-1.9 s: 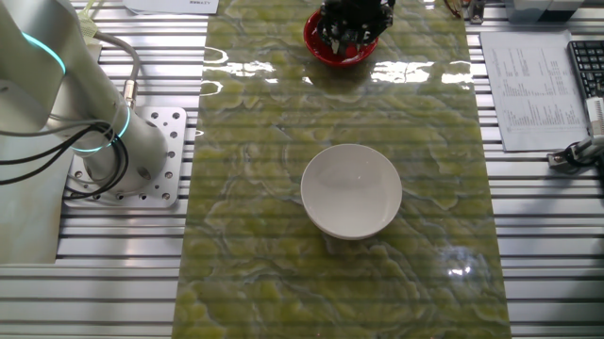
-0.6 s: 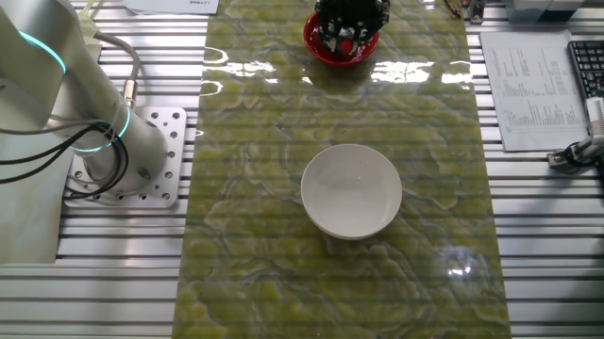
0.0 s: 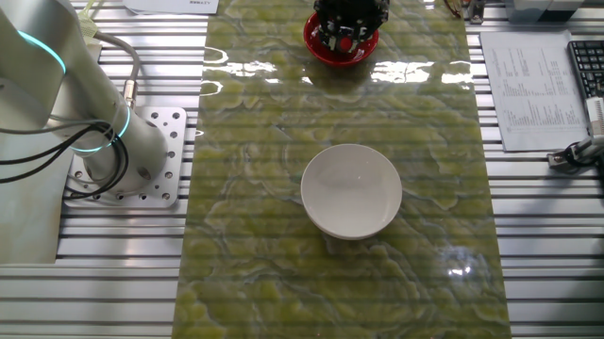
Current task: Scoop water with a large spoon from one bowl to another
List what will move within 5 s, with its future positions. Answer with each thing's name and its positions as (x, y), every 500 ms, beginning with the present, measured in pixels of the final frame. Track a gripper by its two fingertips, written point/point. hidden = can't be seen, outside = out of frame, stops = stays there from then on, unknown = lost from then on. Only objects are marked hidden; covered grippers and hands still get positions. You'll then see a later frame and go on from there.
black robot gripper: (332, 44)/(344, 47) (332, 44)/(345, 46) (332, 43)/(345, 45) (332, 43)/(345, 45) (331, 42)/(345, 44) (331, 40)/(344, 41) (331, 36)/(343, 38) (331, 34)/(343, 35) (331, 32)/(343, 34) (331, 30)/(343, 32) (330, 27)/(343, 28)

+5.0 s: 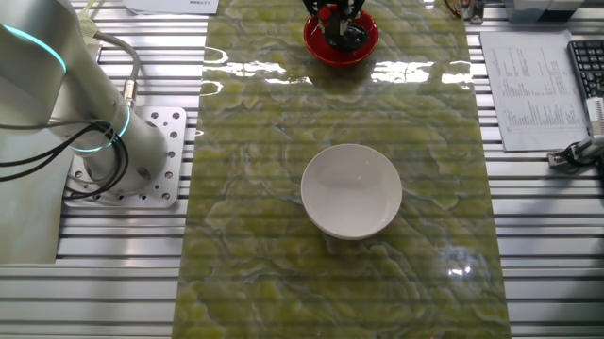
black robot gripper: (330, 27)/(343, 28) (330, 25)/(343, 26) (329, 22)/(344, 23) (329, 18)/(345, 19) (329, 14)/(346, 15) (329, 13)/(346, 14) (329, 13)/(346, 14) (329, 13)/(346, 14) (329, 12)/(346, 13) (330, 10)/(347, 10) (330, 7)/(347, 8)

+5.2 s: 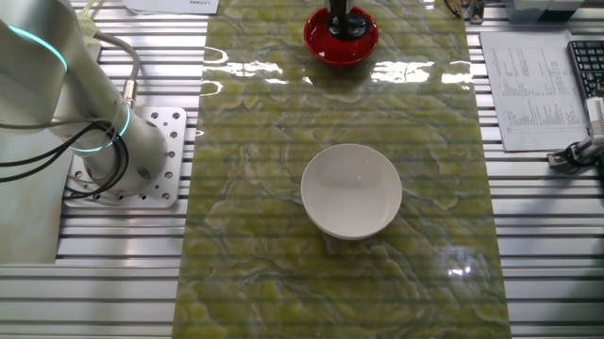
black robot gripper: (330, 6)/(347, 7) (329, 4)/(345, 5) (331, 5)/(345, 6) (331, 6)/(344, 9) (331, 9)/(342, 12) (330, 12)/(341, 16) (330, 15)/(340, 19) stops

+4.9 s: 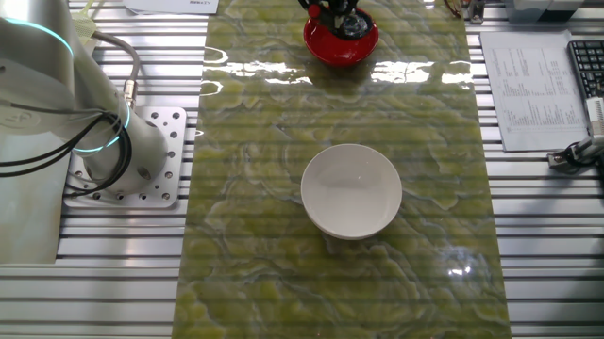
black ladle: (347, 22) (347, 23) (347, 24) (347, 26) (350, 32) (356, 40) (359, 44) (360, 47) (361, 51) (362, 56) (363, 59)
black robot gripper: (329, 20)/(339, 24) (329, 20)/(339, 24) (329, 20)/(339, 24) (329, 21)/(339, 25) (333, 28)/(343, 31) (339, 37)/(348, 40) (343, 44)/(352, 48) (344, 48)/(354, 52) (346, 52)/(355, 56) (348, 57)/(357, 61) (349, 61)/(358, 64)

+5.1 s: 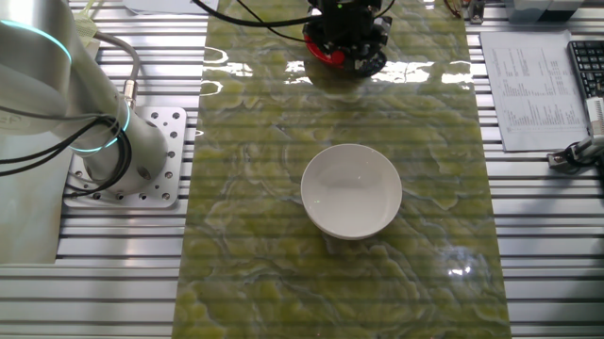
black ladle: (363, 59) (363, 61) (363, 63) (363, 67) (363, 69) (363, 72) hidden hidden hidden hidden hidden
black robot gripper: (349, 61)/(359, 65) (349, 66)/(359, 70) (349, 70)/(359, 73) (348, 76)/(358, 80) (349, 80)/(359, 84) (349, 84)/(359, 88) (348, 88)/(358, 92) (347, 93)/(356, 96) (345, 97)/(355, 101) (343, 103)/(352, 106) (343, 105)/(352, 109)

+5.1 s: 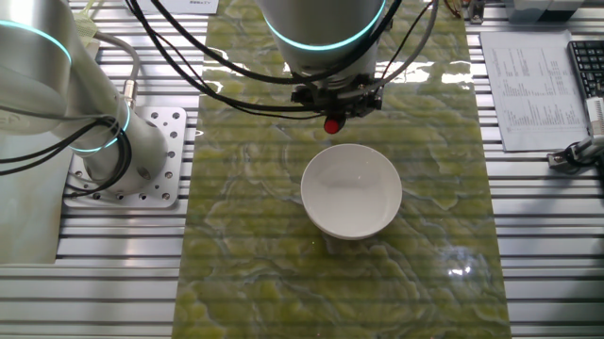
black robot gripper: (343, 105)/(352, 109) (342, 105)/(351, 109) (341, 105)/(350, 109) (340, 107)/(349, 111) (341, 119)/(350, 123) (340, 130)/(349, 134) (340, 141)/(349, 144) (341, 151)/(350, 155) (343, 162)/(353, 166) (347, 171)/(357, 175) (351, 182)/(361, 186)

